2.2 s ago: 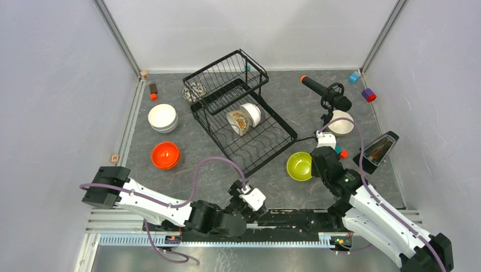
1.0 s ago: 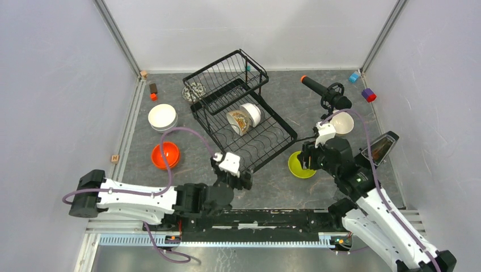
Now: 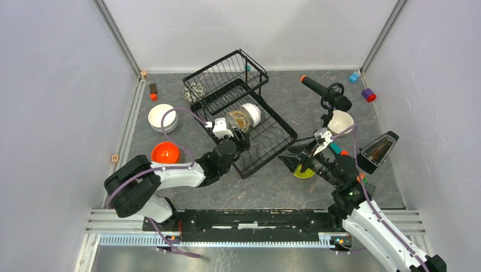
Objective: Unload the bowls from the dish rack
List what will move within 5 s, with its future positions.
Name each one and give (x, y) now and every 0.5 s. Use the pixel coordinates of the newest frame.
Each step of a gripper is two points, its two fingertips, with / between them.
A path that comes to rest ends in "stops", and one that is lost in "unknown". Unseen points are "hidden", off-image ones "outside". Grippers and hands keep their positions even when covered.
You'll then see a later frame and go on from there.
black wire dish rack: (239, 113) (239, 113) (239, 113) (238, 114) (238, 116) (238, 117) (238, 118) (236, 121) (235, 124) stops
beige floral bowl: (238, 122) (238, 122) (238, 122) (238, 124) (238, 125) (239, 127) (239, 128) (238, 132) (237, 135) stops
small white bowl: (250, 115) (250, 115) (250, 115) (249, 116) (248, 118) (248, 119) (249, 120) (248, 123) (247, 126) stops
robot's left gripper: (235, 134)/(248, 132) (238, 128)/(247, 125) (243, 125)/(247, 124) (242, 124)/(242, 124) (242, 127)/(242, 127) (243, 128)/(243, 128) (243, 131)/(243, 131) (242, 136)/(242, 136) (241, 142)/(241, 142) (241, 144)/(241, 144) (241, 146)/(241, 146)
robot's right gripper: (279, 154)/(287, 147) (279, 156)/(287, 149) (279, 156)/(287, 149) (279, 157)/(287, 150) (280, 158)/(288, 152) (280, 162)/(292, 158) (280, 160)/(292, 158) (279, 159)/(291, 157) (279, 156)/(291, 152) stops

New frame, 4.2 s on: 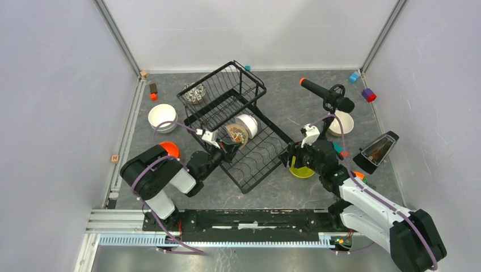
black wire dish rack: (234, 125) (233, 126) (231, 126) (241, 129) (251, 133) (249, 132) (248, 120) (247, 110) stops
lime green bowl: (302, 165) (302, 165) (302, 165) (309, 172) (317, 180) stops
beige floral bowl: (237, 135) (235, 136) (234, 136) (244, 139) (253, 140) (250, 137) (248, 124) (246, 116) (247, 116) (245, 118) (251, 132)
small white bowl: (247, 126) (245, 127) (243, 127) (253, 130) (264, 134) (263, 133) (262, 122) (259, 114) stops
robot's left gripper: (242, 143)/(242, 143) (241, 145)/(241, 145) (241, 146)/(241, 146) (247, 149)/(247, 149) (256, 152)/(256, 152) (254, 146)/(254, 146) (253, 130)/(253, 130) (251, 120)/(251, 120) (252, 123)/(252, 123) (248, 124)/(248, 124) (252, 141)/(252, 141)
robot's right gripper: (279, 155)/(291, 152) (278, 154)/(291, 151) (275, 154)/(288, 150) (255, 139)/(268, 131) (266, 138)/(280, 132) (280, 147)/(296, 141) (290, 149)/(306, 147) (284, 147)/(299, 144) (282, 146)/(296, 143) stops

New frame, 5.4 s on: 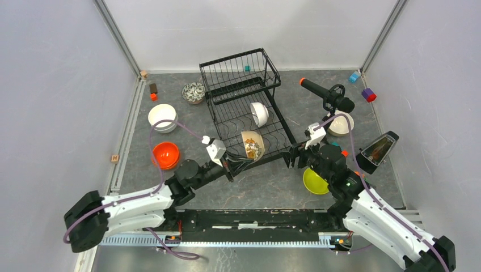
beige floral bowl: (253, 145) (243, 156) (247, 161) (250, 172) (253, 184) (255, 189) (258, 189) (261, 190) (264, 192) stops
robot's left gripper: (253, 158)/(253, 158) (246, 169)/(246, 169) (250, 178)/(250, 178) (251, 192)/(251, 192) (253, 201)/(253, 201) (252, 207)/(252, 207) (254, 204)/(254, 204) (258, 205)/(258, 205) (264, 197)/(262, 212) (241, 173)/(259, 192) (225, 179)/(245, 185)
robot's right gripper: (281, 152)/(295, 145) (289, 157)/(303, 150) (293, 152)/(308, 143) (289, 157)/(304, 148) (288, 161)/(302, 152) (288, 167)/(301, 159) (281, 180)/(292, 172) (278, 180)/(290, 171) (281, 178)/(293, 168) (281, 174)/(294, 164) (272, 186)/(282, 177)

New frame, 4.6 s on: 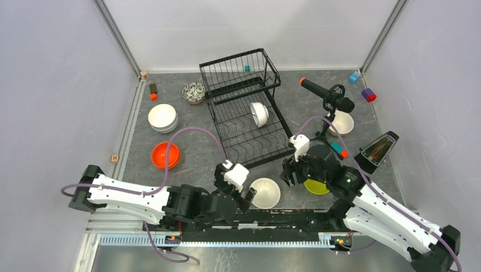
beige floral bowl: (265, 193) (264, 193) (265, 193) (267, 194) (268, 194) (266, 196) (254, 185) (224, 161) (203, 153) stops
robot's left gripper: (235, 174)/(255, 189) (224, 179)/(244, 183) (229, 183)/(250, 186) (239, 186)/(258, 191) (246, 190)/(260, 195) (251, 190)/(251, 190) (243, 185)/(243, 185) (201, 152)/(201, 152) (186, 154)/(186, 154) (187, 161)/(187, 161) (190, 160)/(191, 159)
robot's right gripper: (279, 176)/(291, 166) (271, 188)/(280, 179) (272, 185)/(275, 183) (274, 185)/(275, 184) (274, 185)/(274, 184) (273, 186)/(273, 186) (262, 184)/(274, 168) (267, 182)/(280, 165) (270, 177)/(284, 162) stops

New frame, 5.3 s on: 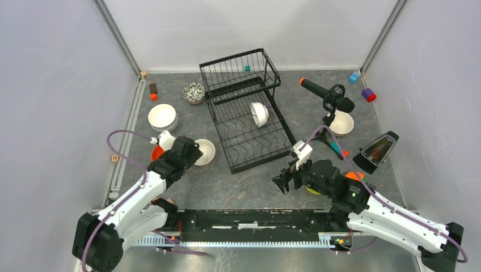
robot's left gripper: (186, 161)/(197, 151) (209, 150)/(225, 146) (245, 124)/(262, 126) (248, 120)/(262, 119) (255, 117)/(264, 116) (258, 116)/(263, 115) (262, 115)/(265, 115) (264, 113)/(264, 113) (264, 113)/(264, 113) stops
robot's right gripper: (272, 178)/(288, 164) (273, 175)/(289, 162) (274, 174)/(291, 163) (274, 168)/(292, 158) (276, 164)/(294, 156) (277, 163)/(295, 155) (277, 163)/(295, 156) (279, 162)/(297, 155) (281, 160)/(300, 155) (287, 149)/(306, 149) (286, 147)/(299, 147)

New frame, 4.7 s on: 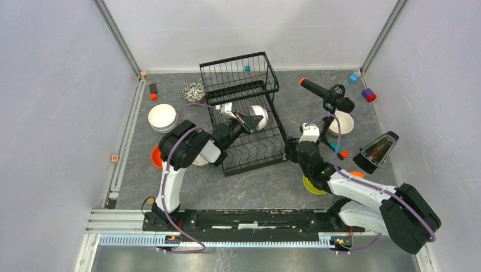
small white bowl: (259, 117) (258, 118) (258, 119) (258, 119) (261, 118) (264, 117) (268, 119) (266, 129) (263, 136) (262, 136) (266, 133)
robot's left gripper: (263, 116)/(263, 116) (264, 118)/(264, 118) (257, 120)/(263, 120) (250, 113)/(256, 113) (256, 112)/(259, 112) (263, 116)/(263, 116) (265, 118)/(265, 118) (267, 129)/(267, 129) (263, 136)/(263, 136) (264, 136)/(264, 136) (266, 133)/(266, 133)
robot's right gripper: (286, 146)/(303, 146) (288, 147)/(296, 147) (286, 147)/(295, 147) (285, 147)/(293, 147) (285, 147)/(292, 147) (284, 148)/(291, 147) (285, 147)/(291, 147) (286, 147)/(291, 147) (285, 145)/(293, 145) (284, 147)/(291, 146) (285, 148)/(290, 148)

